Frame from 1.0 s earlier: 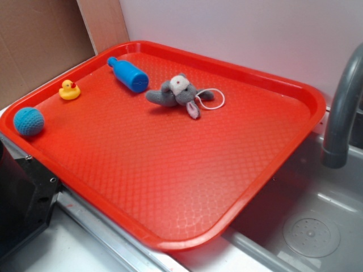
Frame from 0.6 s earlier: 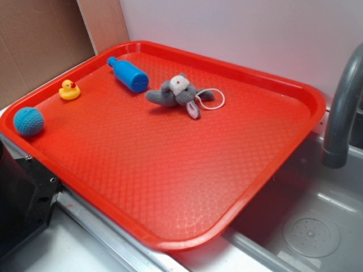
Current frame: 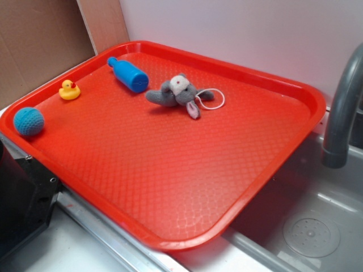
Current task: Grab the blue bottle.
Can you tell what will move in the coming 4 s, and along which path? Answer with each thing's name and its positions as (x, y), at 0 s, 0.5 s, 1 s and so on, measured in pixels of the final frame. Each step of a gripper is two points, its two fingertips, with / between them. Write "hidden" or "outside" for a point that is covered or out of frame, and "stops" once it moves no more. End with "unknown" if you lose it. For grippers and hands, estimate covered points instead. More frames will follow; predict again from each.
blue plastic bottle: (129, 75) (129, 75) (129, 75) (129, 75) (129, 75) (128, 74) (123, 69) (104, 30) (78, 19)
robot's right gripper: (4, 1)/(39, 3) (35, 25)/(82, 12) (67, 50)/(109, 30) (107, 69)/(143, 52) (117, 79)/(151, 65) (122, 91)/(151, 80) (125, 90)/(152, 82) (109, 51)/(140, 50) (91, 36)/(117, 40)

